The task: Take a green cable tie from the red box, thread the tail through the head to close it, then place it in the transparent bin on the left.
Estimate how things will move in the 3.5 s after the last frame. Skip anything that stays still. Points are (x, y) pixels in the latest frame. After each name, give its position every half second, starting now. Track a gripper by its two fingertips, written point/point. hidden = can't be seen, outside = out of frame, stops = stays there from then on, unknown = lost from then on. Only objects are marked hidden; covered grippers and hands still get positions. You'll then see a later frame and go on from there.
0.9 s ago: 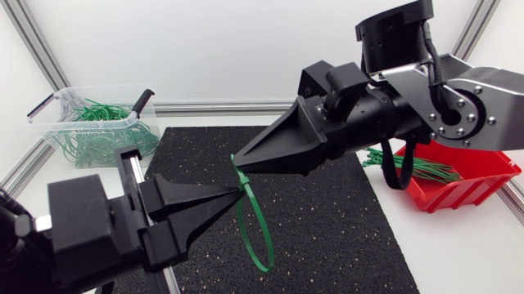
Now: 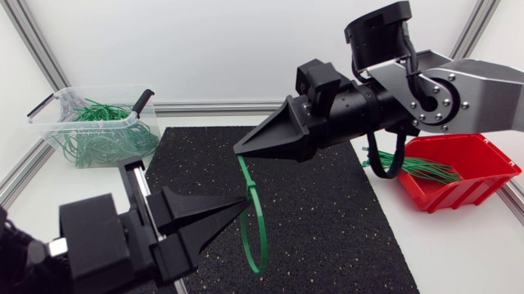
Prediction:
green cable tie: (253, 220) (177, 133) (87, 59) (82, 76) (91, 95) (100, 114) stops
robot's left gripper: (251, 203)/(251, 203) (176, 134)/(176, 134) (59, 32)/(59, 32) (73, 91)/(83, 92) (32, 74)/(75, 76) (44, 118)/(90, 123) (37, 145)/(88, 150) (45, 162)/(97, 167)
robot's right gripper: (231, 151)/(232, 152) (270, 134)/(292, 135) (308, 106)/(340, 99) (320, 121)/(353, 112) (358, 107)/(395, 101) (405, 119)/(451, 114) (415, 149)/(464, 144) (413, 169)/(461, 166)

